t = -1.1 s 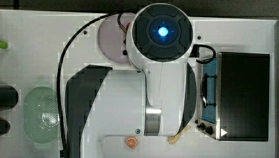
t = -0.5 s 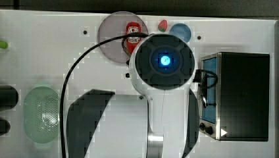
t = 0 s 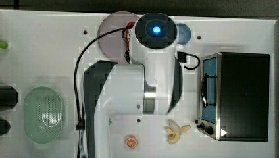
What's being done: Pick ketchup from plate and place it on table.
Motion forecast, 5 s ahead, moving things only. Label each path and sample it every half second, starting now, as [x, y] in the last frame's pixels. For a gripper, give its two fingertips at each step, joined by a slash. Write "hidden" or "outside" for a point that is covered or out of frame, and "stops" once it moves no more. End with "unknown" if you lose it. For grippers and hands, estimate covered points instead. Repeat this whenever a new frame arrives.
red ketchup bottle: [133, 39] hidden hidden hidden hidden hidden hidden hidden [142, 57] [150, 73] [150, 87]
gripper: [153, 81]/[135, 63] [146, 74]/[129, 60] [147, 58]/[128, 50] [146, 52]/[128, 49] [145, 46]/[128, 44] [142, 42]/[127, 40] [140, 38]/[128, 37] [141, 46]/[127, 45] [153, 51]/[135, 48] [163, 76]/[147, 71] [157, 93]/[144, 89]

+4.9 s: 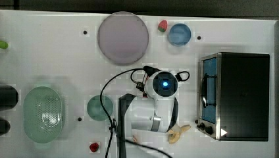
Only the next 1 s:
gripper: [159, 92]/[145, 88] [153, 97]/[141, 93] [158, 86]/[140, 80]

